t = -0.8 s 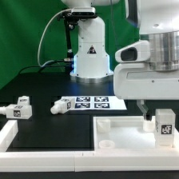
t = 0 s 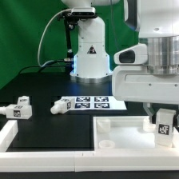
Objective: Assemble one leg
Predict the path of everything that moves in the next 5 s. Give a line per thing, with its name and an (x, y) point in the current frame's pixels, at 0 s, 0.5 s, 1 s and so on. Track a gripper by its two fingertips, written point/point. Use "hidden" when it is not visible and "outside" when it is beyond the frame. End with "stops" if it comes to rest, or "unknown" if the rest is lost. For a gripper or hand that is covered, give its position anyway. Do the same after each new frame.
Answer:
gripper: (159, 124)/(174, 126) (161, 124)/(170, 128) (157, 123)/(173, 130) (148, 125)/outside (149, 130)/outside (158, 129)/(174, 128) (158, 128)/(171, 131) (161, 127)/(168, 132) (150, 123)/outside (147, 125)/outside (154, 126)/outside

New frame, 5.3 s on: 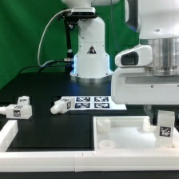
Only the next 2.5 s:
gripper: (159, 126)/(174, 127) (161, 124)/(173, 128) (164, 124)/(170, 129) (166, 124)/(165, 130) (167, 120)/(167, 130) (172, 96)/(176, 105)

